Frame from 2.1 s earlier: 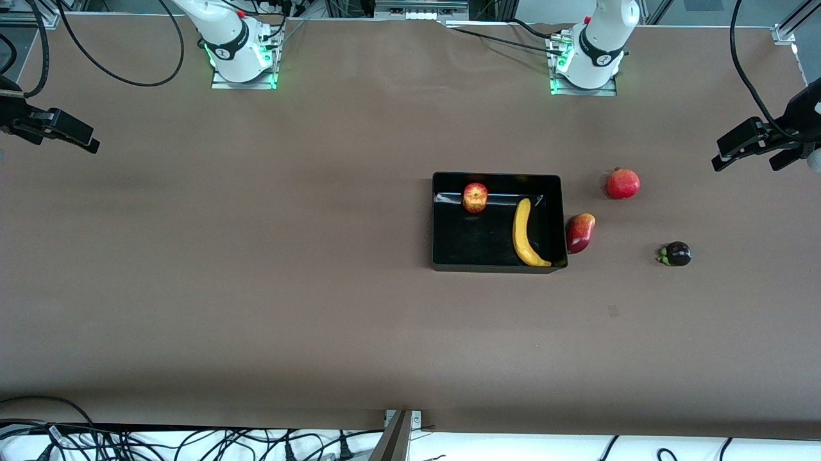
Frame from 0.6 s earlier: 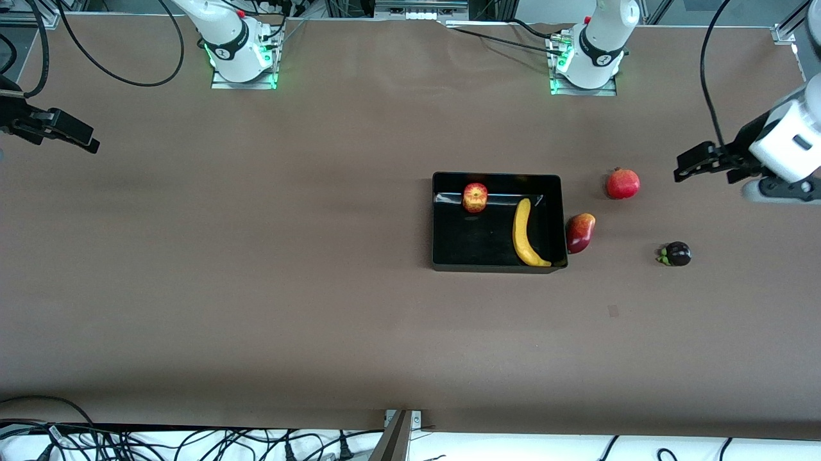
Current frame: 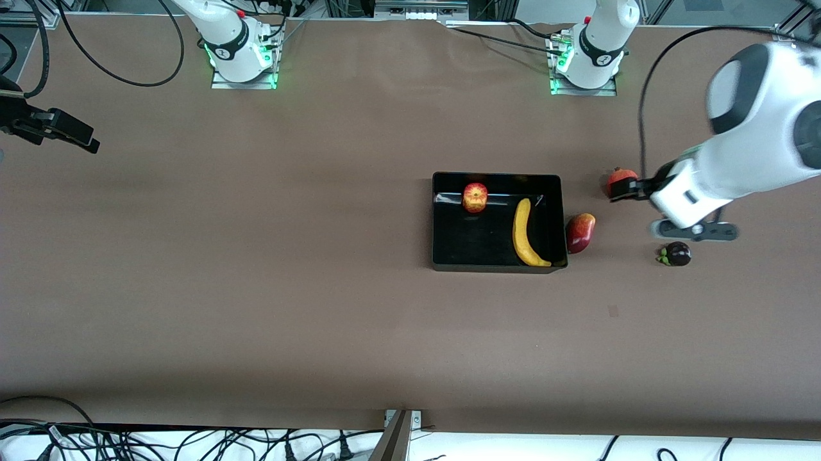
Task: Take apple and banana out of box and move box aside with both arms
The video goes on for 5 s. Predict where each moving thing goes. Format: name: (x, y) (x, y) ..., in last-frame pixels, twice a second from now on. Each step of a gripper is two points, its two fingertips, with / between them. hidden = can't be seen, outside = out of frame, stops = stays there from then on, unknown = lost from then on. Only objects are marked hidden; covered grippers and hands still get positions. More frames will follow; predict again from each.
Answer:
red-yellow apple: (475, 197) (475, 197) (475, 197) (475, 198) (475, 200) (476, 200) (476, 200) (476, 200) (476, 203) (488, 206) (504, 209)
robot's left gripper: (612, 199)/(656, 201) (562, 213)/(601, 207) (513, 217)/(548, 207) (485, 204)/(517, 195) (466, 196)/(498, 188) (458, 199)/(489, 192) (457, 203)/(487, 196) (460, 203)/(482, 197) (460, 205)/(482, 199) (463, 210)/(486, 203) (488, 211)/(513, 202)

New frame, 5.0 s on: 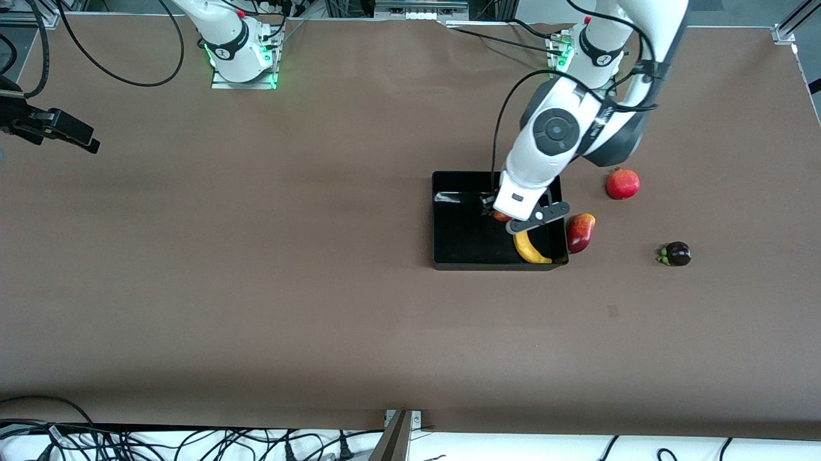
red-yellow apple: (504, 209) (554, 215) (602, 222) (628, 236) (618, 254) (612, 263) (611, 264) (611, 264) (611, 264) hidden hidden
robot's left gripper: (488, 212)/(513, 202) (523, 215)/(550, 207) (589, 223)/(618, 219) (611, 240)/(637, 238) (603, 257)/(629, 256) (595, 265)/(620, 265) (595, 267)/(619, 266) (591, 269)/(624, 268) (594, 267)/(630, 261) (569, 264)/(604, 250) (549, 260)/(580, 242)

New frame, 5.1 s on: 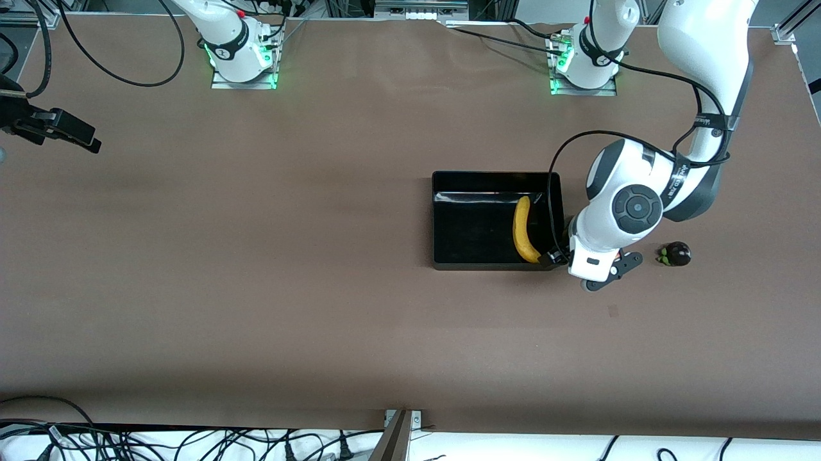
yellow banana: (526, 232) (526, 232) (526, 232) (526, 232) (526, 232) (526, 232) (522, 226) (524, 218) (547, 205) (576, 191) (652, 220)
robot's left gripper: (547, 259)/(578, 240) (531, 251)/(560, 232) (510, 240)/(540, 224) (508, 233)/(538, 218) (504, 236)/(533, 222) (503, 237)/(530, 224) (510, 234)/(520, 229) (513, 229)/(524, 224) (521, 213)/(533, 206) (564, 200)/(578, 196) (654, 217)/(669, 215)
robot's right gripper: (45, 140)/(96, 148) (45, 140)/(96, 148) (45, 140)/(96, 148) (45, 140)/(96, 148) (45, 140)/(96, 148) (45, 140)/(96, 148) (46, 138)/(96, 145) (46, 137)/(97, 145) (46, 137)/(97, 145) (78, 147)/(126, 153) (193, 198)/(235, 193)

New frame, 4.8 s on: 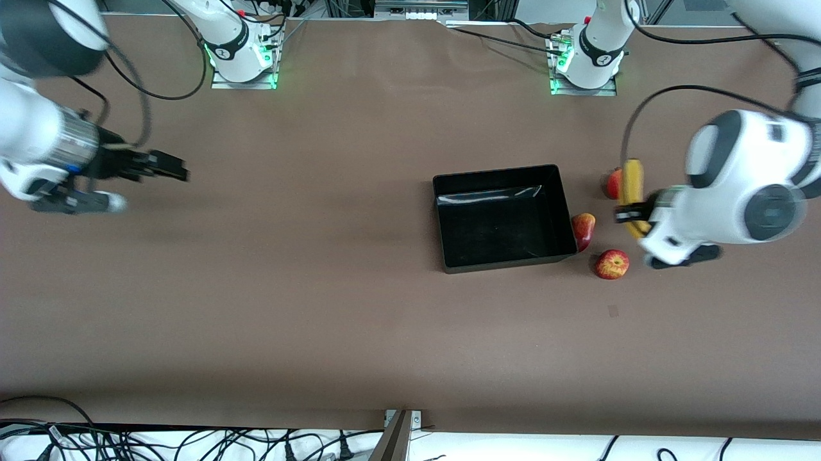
yellow banana: (636, 205) (674, 240) (670, 258) (653, 265) (644, 268) stops
black plastic box: (504, 219) (504, 219) (504, 219) (504, 219) (500, 219) (492, 222) (454, 240) (385, 252) (313, 243) (241, 234) (222, 234)
robot's left gripper: (618, 210)/(633, 207) (658, 241)/(672, 241) (654, 259)/(667, 259) (638, 267)/(650, 267) (631, 271)/(643, 270) (628, 268)/(657, 267) (649, 257)/(689, 256) (663, 219)/(711, 217) (710, 164)/(763, 162) (723, 138)/(779, 136) (734, 131)/(792, 130)
robot's right gripper: (138, 175)/(182, 175) (284, 223)/(325, 210) (374, 232)/(410, 216) (409, 232)/(443, 219) (419, 234)/(442, 226) (429, 235)/(431, 234) (398, 246)/(400, 245) (285, 270)/(287, 270) (189, 253)/(191, 253) (163, 237)/(164, 236) (156, 234)/(161, 234)

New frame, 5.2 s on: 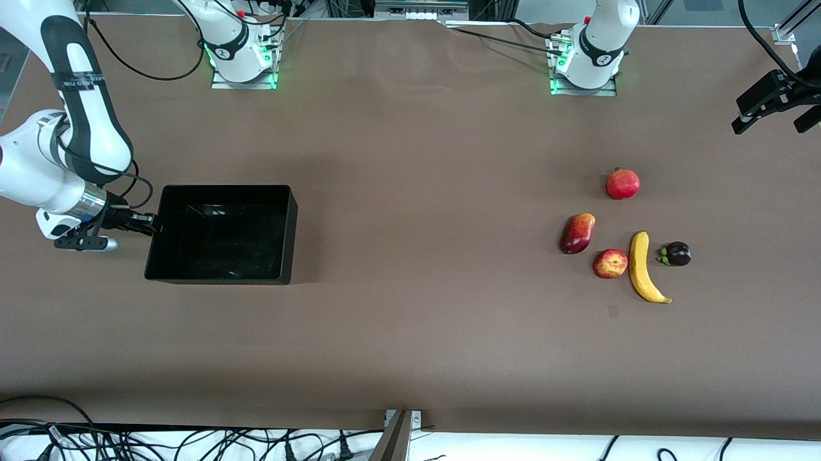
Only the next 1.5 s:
robot's right gripper: (152, 232)/(164, 232) (97, 211)/(133, 208) (38, 171)/(85, 168) (25, 153)/(75, 163)

